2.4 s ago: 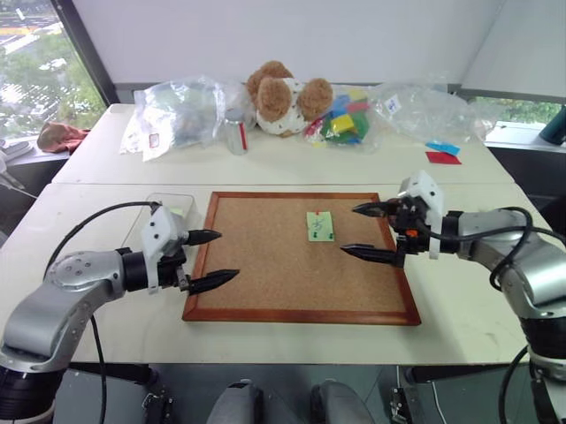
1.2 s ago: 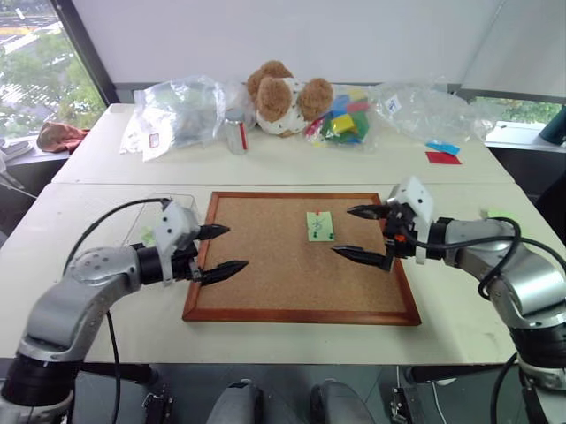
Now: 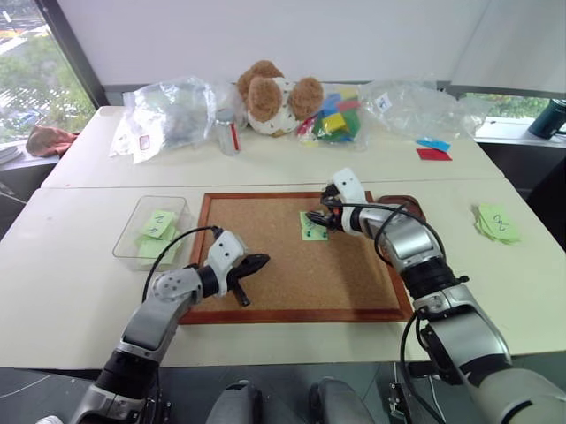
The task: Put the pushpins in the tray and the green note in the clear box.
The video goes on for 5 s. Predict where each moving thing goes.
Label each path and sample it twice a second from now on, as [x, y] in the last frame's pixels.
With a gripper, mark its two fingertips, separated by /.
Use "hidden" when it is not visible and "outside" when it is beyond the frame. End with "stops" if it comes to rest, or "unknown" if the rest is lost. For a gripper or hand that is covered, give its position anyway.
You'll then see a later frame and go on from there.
red pushpin: [311, 213] [310, 211] [323, 191] [323, 186] [375, 175] [400, 194] [405, 204] [404, 203] hidden hidden hidden
green pushpin: [325, 235] [325, 235] [337, 222] [335, 224] [334, 225] [332, 225] [332, 225] [330, 225] [333, 226] stops
green pushpin: [309, 234] [310, 234] [320, 221] [319, 223] [318, 224] [316, 224] [316, 224] [314, 224] [317, 225] stops
green paper note: [314, 226] [315, 226] [326, 210] [325, 214] [324, 216] [322, 215] [321, 215] [320, 215] [322, 216] stops
wood-framed cork board: [293, 255] [294, 255] [303, 240] [304, 244] [304, 246] [303, 246] [302, 246] [301, 246] [304, 246] stops
left gripper: [268, 256]/[270, 259] [268, 258]/[270, 261] [272, 252]/[274, 255] [270, 257]/[272, 259] [269, 260]/[271, 263] [254, 267]/[256, 270] [229, 276]/[231, 278] [215, 277]/[217, 280] [198, 279]/[200, 281] [221, 249]/[223, 252] [253, 245]/[255, 247]
right gripper: [313, 211]/[306, 215] [310, 209]/[307, 211] [322, 188]/[320, 190] [322, 184]/[320, 185] [374, 172]/[372, 174] [400, 192]/[398, 194] [405, 202]/[403, 205] [404, 200]/[402, 203] [405, 195]/[390, 199] [406, 193]/[387, 197] [408, 190]/[391, 198]

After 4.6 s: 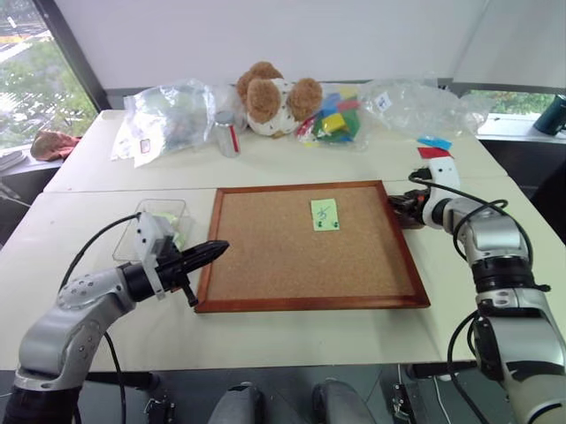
green pushpin: [335, 224] [336, 224] [335, 224] [323, 228] [323, 228] [324, 228] [324, 228] [324, 226] [346, 215] [397, 195] [405, 201]
green pushpin: [319, 224] [321, 224] [319, 224] [308, 227] stops
green paper note: [325, 215] [326, 215] [325, 215] [313, 218] stops
wood-framed cork board: [307, 246] [307, 246] [307, 246] [293, 248] stops
left gripper: [227, 242]/[229, 245] [255, 245]/[257, 247] [264, 245]/[266, 247] [264, 244]/[265, 246] [256, 246]/[258, 249] [258, 249]/[260, 251] [260, 251]/[262, 254] stops
right gripper: [406, 193]/[387, 197] [411, 192]/[394, 201] [425, 203]/[409, 215] [393, 224]/[377, 235] [381, 208]/[366, 221] [360, 214]/[346, 226] [338, 220]/[325, 231] [325, 224]/[320, 228] [345, 212]/[343, 215] [397, 192]/[395, 195] [405, 199]/[402, 201]

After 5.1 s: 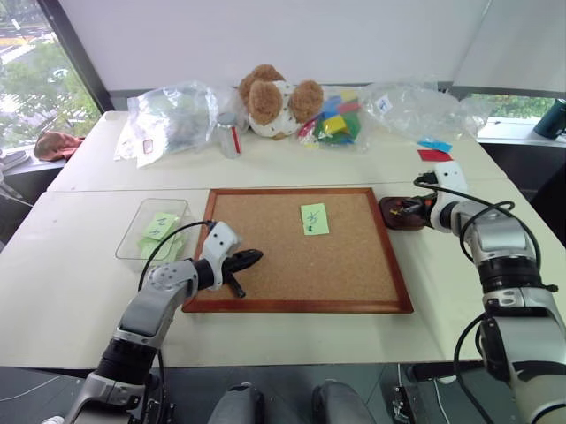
green pushpin: [404, 204] hidden [411, 223] [411, 223] [411, 223] hidden hidden hidden hidden hidden hidden
green pushpin: [310, 229] [310, 229] [310, 229] [310, 229] [309, 221] [317, 199] [321, 202] [309, 215] [295, 224] [293, 221] [311, 202]
green paper note: [315, 219] [315, 219] [315, 219] [314, 219] [316, 211] [323, 192] [326, 193] [311, 204] [295, 210] [289, 211] [279, 213]
left gripper: [262, 252]/[264, 254] [262, 252]/[264, 254] [261, 252]/[263, 254] [261, 252]/[263, 254] [261, 252]/[263, 255] [261, 252]/[263, 255] [260, 225]/[275, 232] [280, 200]/[296, 206] [309, 193]/[314, 194] [305, 204]/[309, 205] [292, 205]/[295, 207]
right gripper: [404, 201]/[402, 204] [415, 194]/[389, 205] [369, 199]/[348, 211] [328, 215]/[313, 228] [309, 218]/[305, 222] [316, 197]/[315, 200] [320, 200]/[318, 203] [308, 213]/[306, 215] [294, 222]/[292, 225] [292, 219]/[290, 222] [310, 200]/[308, 203]

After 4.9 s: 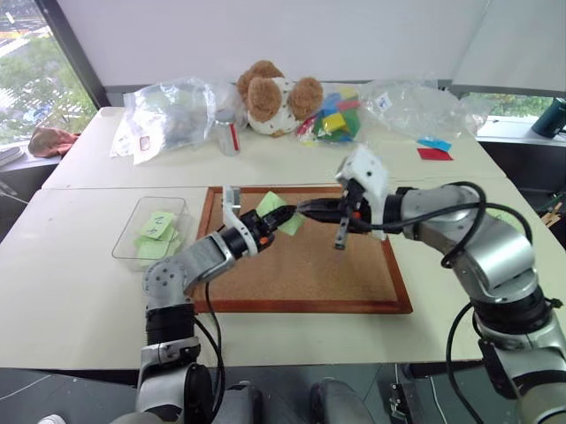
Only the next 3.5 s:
green pushpin: [299, 208] [359, 176] hidden hidden hidden hidden hidden hidden
green paper note: [279, 213] [276, 211] [271, 208] [266, 204] [249, 193] [212, 210] [176, 228] [162, 237]
left gripper: [293, 206]/[296, 208] [289, 203]/[292, 205] [285, 199]/[288, 201] [280, 195]/[284, 197] [263, 182]/[265, 185] [213, 201]/[227, 192] [164, 220]/[188, 199] [151, 220]/[183, 194]
right gripper: [298, 207]/[296, 209] [358, 174]/[356, 176] [379, 175]/[372, 185] [379, 173]/[365, 193] [362, 178]/[347, 210] [347, 191]/[336, 227] [331, 203]/[326, 243] [326, 207]/[322, 248]

